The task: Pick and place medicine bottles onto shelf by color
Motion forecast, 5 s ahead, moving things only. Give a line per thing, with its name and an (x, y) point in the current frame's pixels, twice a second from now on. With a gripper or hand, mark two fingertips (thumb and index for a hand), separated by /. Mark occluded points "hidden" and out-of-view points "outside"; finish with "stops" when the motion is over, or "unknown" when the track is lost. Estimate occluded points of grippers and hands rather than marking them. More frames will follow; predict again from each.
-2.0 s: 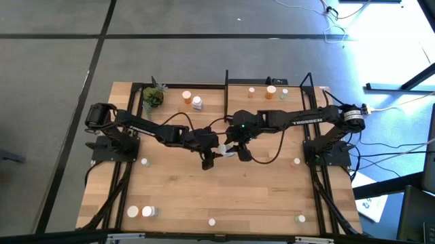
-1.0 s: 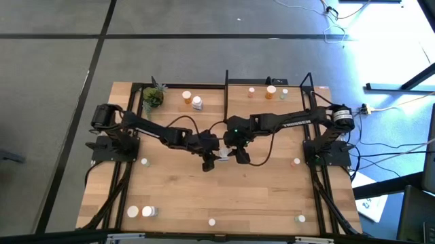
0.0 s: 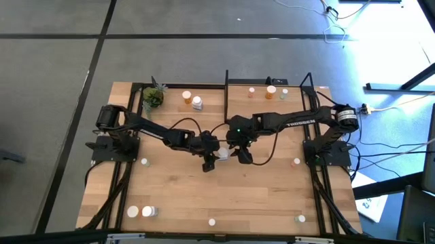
hand on the right: outside outside outside outside outside outside outside outside (92, 16)/(92, 20) (156, 13)/(154, 18) (210, 10)/(209, 16)
hand on the left: outside outside outside outside outside outside outside outside outside (160, 9)/(164, 12) (230, 6)/(234, 8)
robot's left gripper: (218, 151)/(219, 158) (218, 151)/(219, 158) (218, 151)/(219, 158) (217, 151)/(218, 158) (217, 151)/(218, 158) (217, 151)/(218, 158) (217, 151)/(218, 159) (214, 148)/(216, 160) (204, 141)/(207, 154) stops
robot's right gripper: (231, 156)/(230, 149) (232, 156)/(231, 150) (248, 154)/(246, 148) (251, 155)/(249, 148) (248, 154)/(246, 148) (240, 153)/(239, 146) (237, 153)/(236, 146) (237, 153)/(236, 146) (234, 152)/(233, 145) (232, 152)/(231, 145) (226, 152)/(226, 145)

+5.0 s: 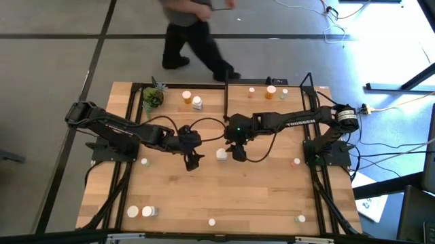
white medicine bottle: (222, 155) (222, 155) (222, 155) (222, 155) (222, 155) (221, 155) (221, 154) (224, 148) (232, 127) (240, 106) (242, 96)
hand on the right: (210, 10)/(209, 16) (265, 23)/(263, 29) (320, 24)/(316, 29) (356, 35)/(351, 39) (379, 28)/(375, 31) (391, 10)/(388, 14) (403, 13)/(400, 16) (406, 12)/(403, 16) (402, 10)/(401, 13) (397, 7)/(398, 11) (349, 14)/(353, 18)
robot's left gripper: (201, 143)/(204, 156) (201, 142)/(205, 154) (201, 142)/(205, 154) (201, 142)/(205, 154) (201, 142)/(205, 154) (201, 142)/(205, 154) (201, 142)/(205, 154) (200, 142)/(204, 155) (200, 142)/(204, 155) (204, 137)/(207, 150) (210, 122)/(216, 133)
robot's right gripper: (226, 152)/(226, 145) (226, 154)/(226, 147) (224, 156)/(223, 147) (223, 156)/(222, 147) (222, 158)/(221, 149) (222, 159)/(221, 151) (221, 158)/(221, 151) (225, 154)/(225, 147) (237, 135)/(238, 127) (240, 109)/(241, 102) (242, 99)/(242, 92)

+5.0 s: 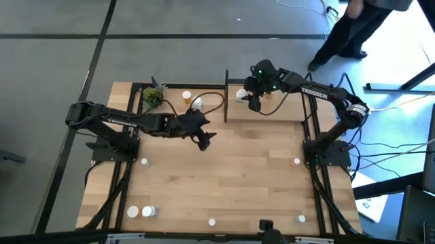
hand on the right: (349, 14)/(353, 18) (323, 15)/(317, 19) outside outside outside outside outside outside outside outside outside
hand on the left: outside outside outside (232, 33)/(235, 39) (209, 54)/(215, 58) (123, 45)/(130, 49) (69, 27)/(76, 30) (52, 22)/(57, 26) outside outside outside
robot's left gripper: (210, 122)/(216, 133) (211, 118)/(217, 129) (211, 118)/(217, 129) (211, 118)/(217, 129) (211, 118)/(217, 128) (209, 114)/(216, 125) stops

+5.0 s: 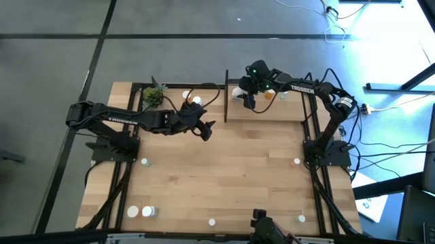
robot's right gripper: (237, 97)/(238, 89) (237, 96)/(238, 89) (237, 98)/(237, 91) (237, 98)/(238, 90) (236, 97)/(238, 86) (237, 93)/(239, 83) (245, 93)/(248, 84) (244, 109)/(244, 108) (238, 108)/(238, 108) (237, 103)/(237, 103) (236, 97)/(236, 97)

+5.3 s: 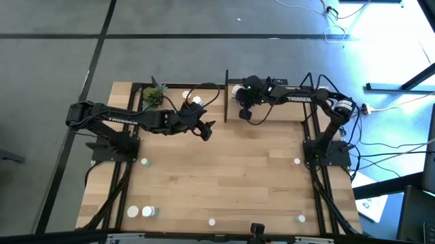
robot's left gripper: (207, 112)/(215, 121) (207, 112)/(215, 121) (207, 112)/(215, 121) (207, 112)/(215, 121) (207, 112)/(215, 121) (209, 117)/(214, 129) (177, 129)/(183, 140) (166, 143)/(172, 153) (166, 142)/(173, 152) (168, 141)/(174, 151) (169, 139)/(175, 150)
robot's right gripper: (237, 103)/(237, 103) (239, 97)/(239, 97) (242, 99)/(242, 99) (254, 106)/(254, 106) (265, 126)/(265, 126) (265, 135)/(265, 135) (265, 138)/(265, 138) (273, 143)/(273, 143) (288, 150)/(292, 146) (296, 159)/(302, 154) (301, 164)/(307, 159)

